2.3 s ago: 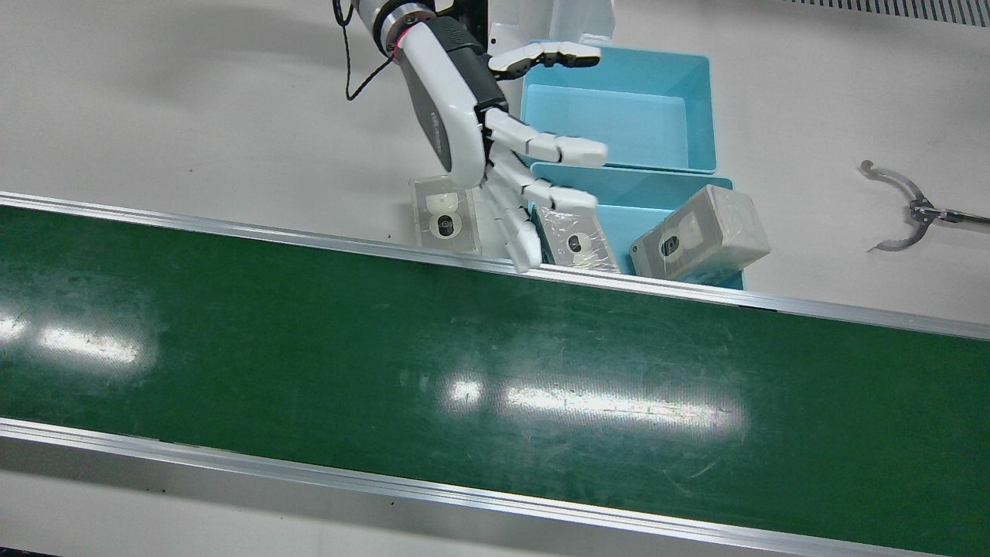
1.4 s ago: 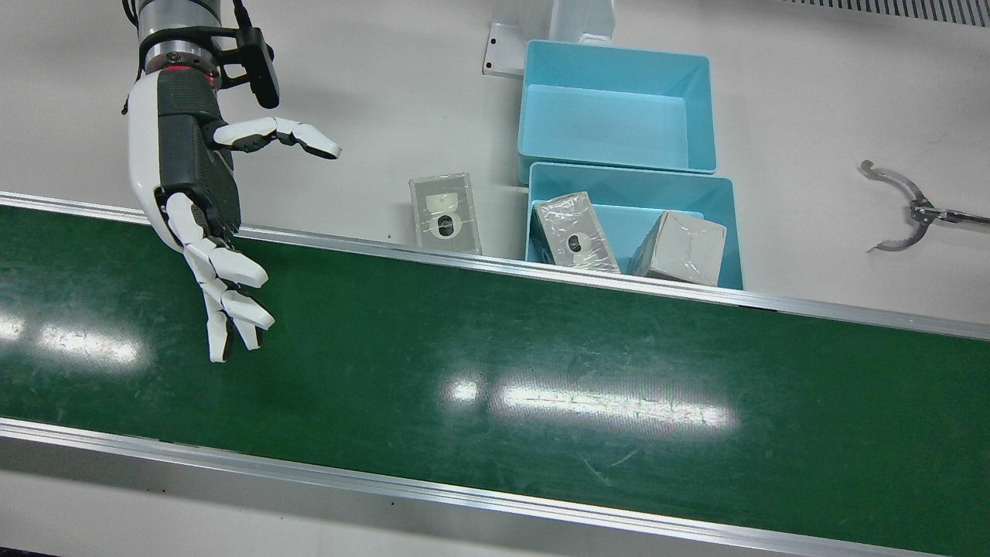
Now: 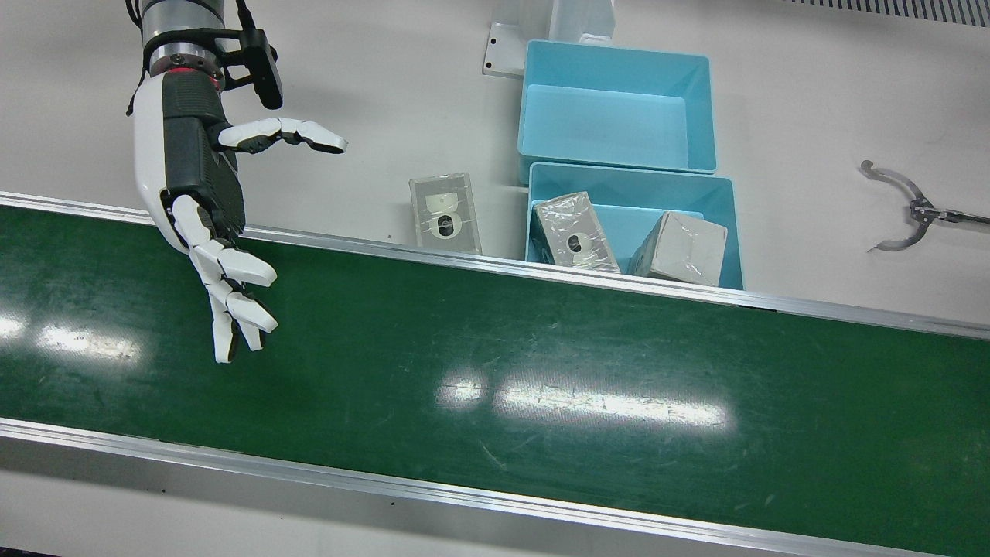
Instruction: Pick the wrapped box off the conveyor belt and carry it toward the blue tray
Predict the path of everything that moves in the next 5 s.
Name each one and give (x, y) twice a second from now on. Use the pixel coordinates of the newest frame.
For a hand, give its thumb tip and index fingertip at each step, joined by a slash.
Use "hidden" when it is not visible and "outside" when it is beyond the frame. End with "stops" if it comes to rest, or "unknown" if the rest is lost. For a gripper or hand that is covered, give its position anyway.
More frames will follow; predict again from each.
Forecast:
plastic-wrapped white box: hidden hidden (984, 449) (972, 451) (959, 448) (944, 438) (923, 429) (890, 421) (849, 414) (808, 408) (768, 402)
white five-fingered robot hand: (345, 147)/(275, 277) (340, 149)/(267, 279) (336, 152)/(258, 282) (336, 153)/(260, 282) (337, 153)/(262, 280) (339, 152)/(263, 277) (346, 156)/(274, 280) (342, 170)/(263, 312) (330, 192)/(238, 363) (319, 207)/(221, 392) (310, 215)/(217, 391)

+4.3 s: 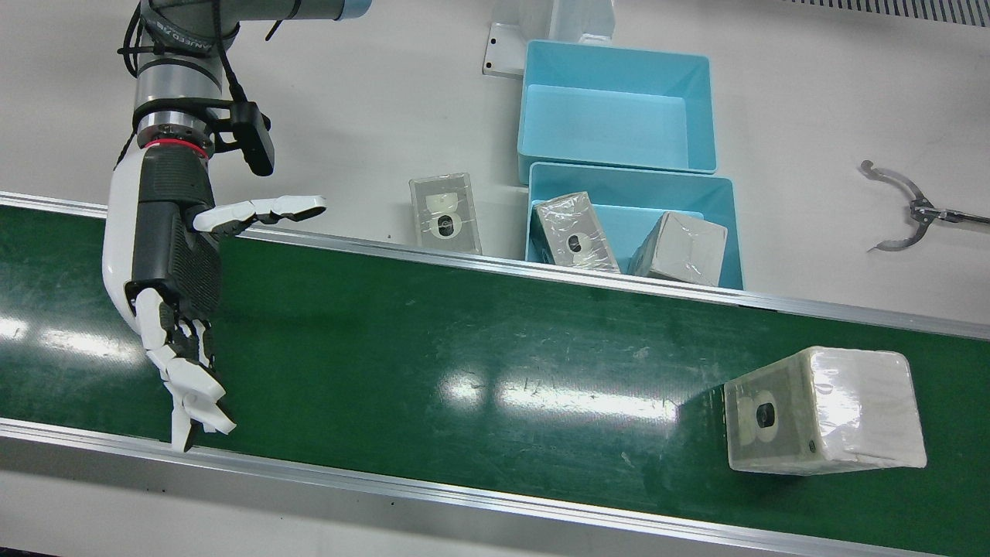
plastic-wrapped white box: (824, 410) (784, 404) (744, 399) (705, 394) (669, 390) (635, 385) (589, 378) (540, 371) (506, 366) (475, 362) (432, 357)
white five-fingered robot hand: (323, 204)/(223, 393) (313, 212)/(219, 392) (304, 220)/(214, 390) (303, 223)/(215, 389) (304, 225)/(219, 387) (307, 226)/(225, 384) (312, 231)/(228, 388) (318, 237)/(230, 393) (322, 247)/(235, 399) (326, 258)/(240, 404) (331, 261)/(249, 404)

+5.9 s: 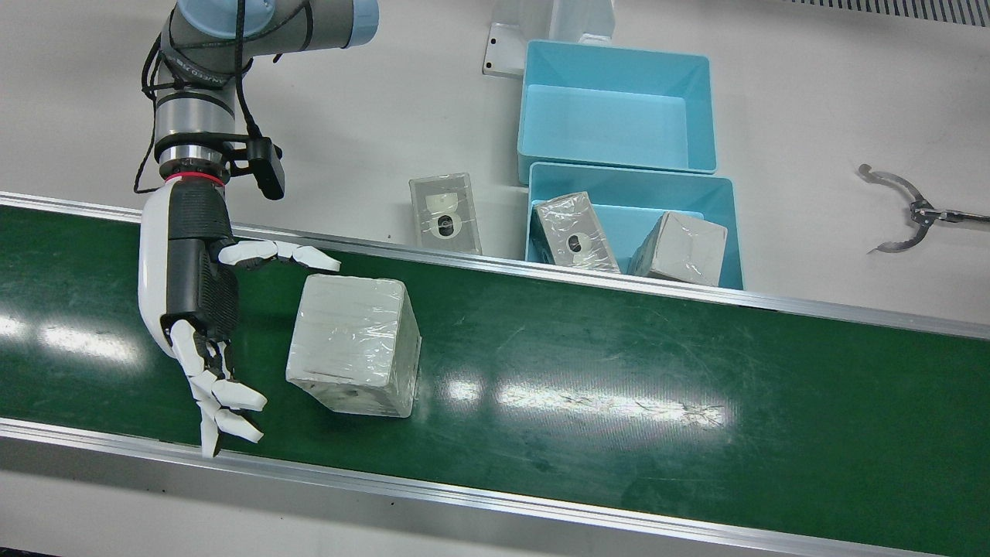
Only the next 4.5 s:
plastic-wrapped white box: (356, 347) (336, 329) (316, 310) (330, 288) (430, 215) (572, 108) (624, 84) (676, 59) (691, 61) (697, 71)
white five-fingered robot hand: (339, 266)/(265, 404) (325, 260)/(254, 391) (312, 253)/(244, 378) (327, 233)/(266, 357) (423, 153)/(387, 277) (560, 39)/(560, 161) (603, 23)/(625, 119) (646, 8)/(689, 77) (657, 4)/(708, 69) (661, 3)/(715, 69)

